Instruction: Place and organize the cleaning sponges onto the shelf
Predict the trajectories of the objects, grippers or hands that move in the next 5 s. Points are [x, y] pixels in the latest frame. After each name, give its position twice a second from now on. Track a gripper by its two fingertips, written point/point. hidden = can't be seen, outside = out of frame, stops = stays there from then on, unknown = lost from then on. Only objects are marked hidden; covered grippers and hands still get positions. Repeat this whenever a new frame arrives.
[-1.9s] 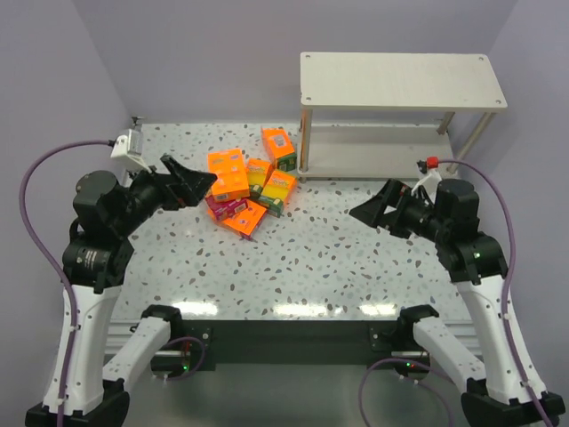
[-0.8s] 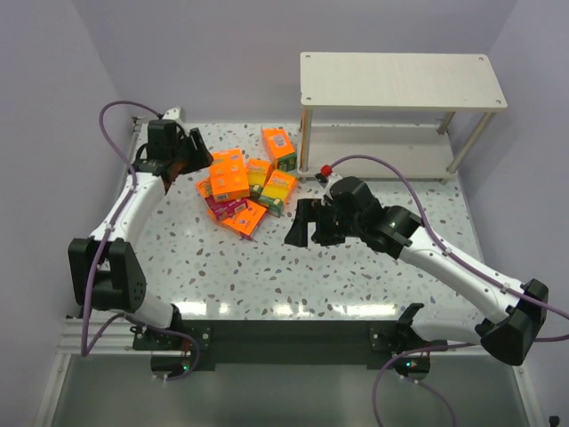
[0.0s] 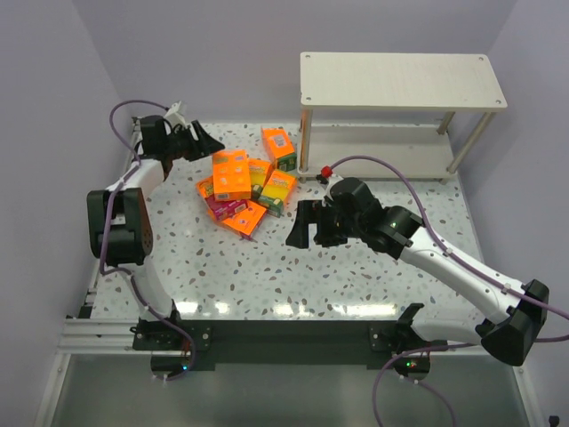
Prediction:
orange and yellow sponge box: [231, 174] [236, 175] [236, 175] [238, 177] [240, 169] [258, 193] [271, 241] [277, 259] [279, 283] [270, 301] [267, 301]
robot's left gripper: [213, 149]/[223, 146] [214, 152]/[223, 149] [214, 147]/[223, 145] [226, 153]/[229, 152] [231, 143]/[231, 143] [270, 162]/[270, 162] [273, 217]/[273, 217] [282, 244]/[282, 244] [295, 277]/[295, 277] [299, 304]/[299, 304] [294, 301]/[294, 301]
robot's right gripper: [287, 241]/[313, 238] [288, 242]/[314, 239] [288, 243]/[314, 239] [288, 243]/[314, 240] [289, 243]/[316, 239] [314, 225]/[347, 228] [330, 224]/[365, 231] [320, 221]/[353, 230] [300, 242]/[328, 252] [300, 271]/[326, 281] [295, 275]/[320, 283]

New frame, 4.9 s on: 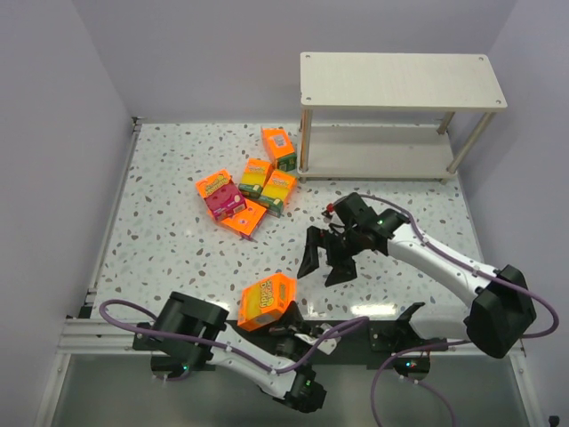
orange and yellow sponge box: [267, 301] [267, 302] [263, 301] [258, 284] [306, 224] [362, 190] [400, 163] [414, 153] [418, 154] stops
robot's left gripper: [294, 301]/[294, 301] [294, 301]/[294, 301] [291, 300]/[293, 301] [276, 287]/[305, 305] [250, 262]/[289, 278] [288, 243]/[318, 266] [270, 172]/[301, 186] [257, 168]/[287, 177] [258, 167]/[288, 176] [261, 173]/[290, 182] [262, 173]/[290, 182]
robot's right gripper: [298, 277]/[324, 285] [273, 285]/[299, 291] [272, 295]/[278, 297] [259, 277]/[265, 279] [312, 220]/[316, 223] [371, 194]/[375, 199] [405, 166]/[407, 172] [420, 151]/[421, 157] [426, 155]/[426, 173] [426, 164]/[427, 184] [427, 162]/[427, 179]

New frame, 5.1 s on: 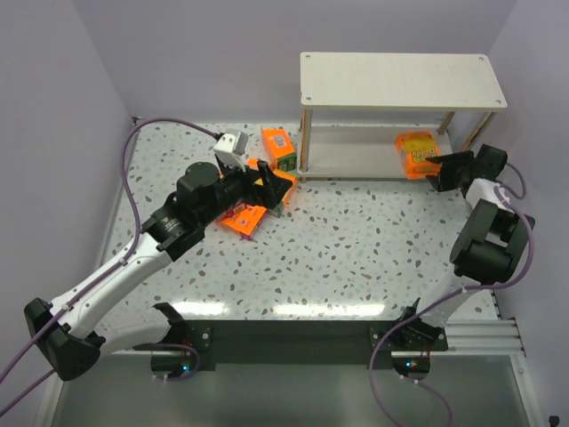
orange and magenta sponge box: [221, 196] [221, 196] [221, 196] [221, 196] [221, 196] [221, 196] [221, 196] [221, 196] [222, 195] [223, 195] [233, 199]
robot's left gripper: [262, 173]/[290, 181] [263, 174]/[291, 182] [264, 175]/[292, 182] [264, 175]/[292, 182] [260, 176]/[288, 183] [256, 175]/[284, 183] [213, 192]/[242, 188] [187, 191]/[207, 180] [199, 201]/[215, 189] [209, 199]/[217, 192] [216, 194]/[224, 192]
robot's right gripper: [428, 159]/[428, 175] [424, 160]/[424, 175] [419, 159]/[418, 166] [422, 161]/[422, 168] [423, 160]/[422, 167] [424, 146]/[423, 165] [370, 180]/[381, 196] [346, 217]/[362, 227] [347, 229]/[364, 238] stops

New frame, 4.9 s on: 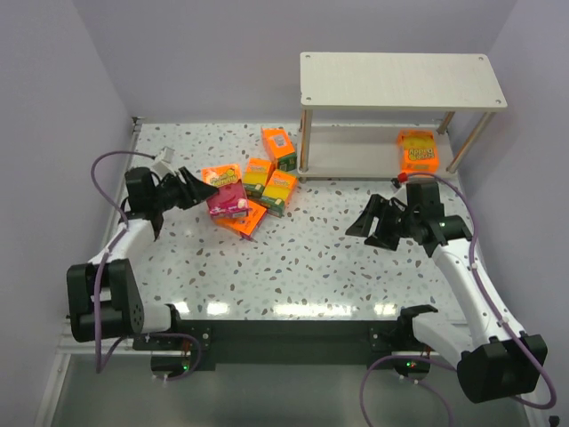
orange and magenta sponge box: [225, 191] [285, 248] [303, 278] [303, 278] [304, 278] [305, 278] [307, 271] [308, 259] stops
robot's left gripper: [211, 193]/[219, 190] [280, 241]/[286, 248] [277, 237]/[293, 251] [282, 268]/[282, 268] [283, 289]/[283, 289] [278, 303]/[278, 303] [287, 289]/[287, 289] [284, 246]/[284, 246] [279, 239]/[279, 239] [270, 233]/[270, 233] [258, 241]/[258, 241]
robot's right gripper: [347, 232]/[364, 241] [354, 232]/[374, 240] [352, 243]/[372, 247] [335, 246]/[349, 244] [329, 245]/[331, 245] [332, 251]/[332, 251] [331, 266]/[331, 266] [328, 271]/[330, 271] [334, 263]/[356, 266] [325, 261]/[340, 268] [321, 260]/[327, 264]

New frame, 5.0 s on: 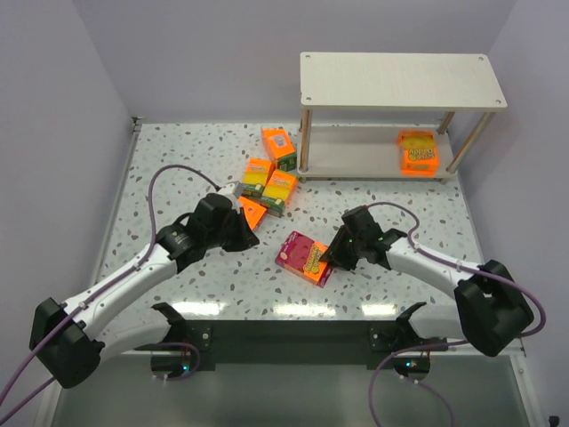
orange and magenta sponge box: [306, 258] [311, 256] [358, 195] [362, 166] [370, 150] [376, 152] stops
robot's left gripper: [258, 241]/[258, 241] [255, 244]/[255, 244] [255, 237]/[255, 237] [255, 238]/[255, 238] [255, 237]/[255, 237] [256, 236]/[256, 236] [255, 235]/[255, 235] [251, 226]/[251, 226] [199, 211]/[218, 204] [201, 209]/[218, 201] [223, 206]/[223, 206]
robot's right gripper: [321, 260]/[327, 264] [327, 260]/[328, 260] [375, 206]/[375, 207] [374, 181]/[374, 181] [378, 160]/[378, 160] [383, 163]/[383, 163] [383, 160]/[383, 160] [382, 148]/[383, 169] [357, 190]/[370, 206] [350, 223]/[367, 235] [351, 227]/[367, 239]

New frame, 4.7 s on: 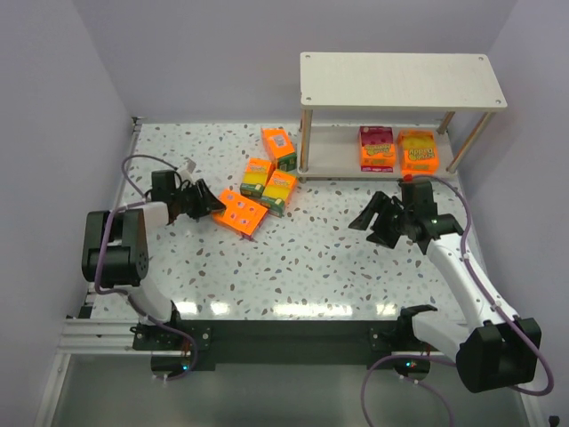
orange and magenta sponge box: [239, 213] [236, 212] [243, 220] [260, 238] [275, 254] [275, 254] [275, 254] [274, 254] [278, 256] [309, 238] [338, 192]
robot's left gripper: [217, 209]/[224, 206] [216, 202]/[216, 202] [248, 225]/[248, 225] [272, 238]/[272, 238] [298, 252]/[325, 262] [252, 209]/[270, 208] [238, 224]/[238, 224] [233, 228]/[233, 228] stops
robot's right gripper: [350, 226]/[367, 237] [351, 230]/[368, 241] [353, 237]/[370, 247] [355, 240]/[372, 250] [355, 241]/[376, 253] [332, 249]/[351, 260] [288, 258]/[305, 266] [285, 259]/[295, 265] [287, 261]/[287, 261] [327, 248]/[327, 248] [352, 201]/[352, 201]

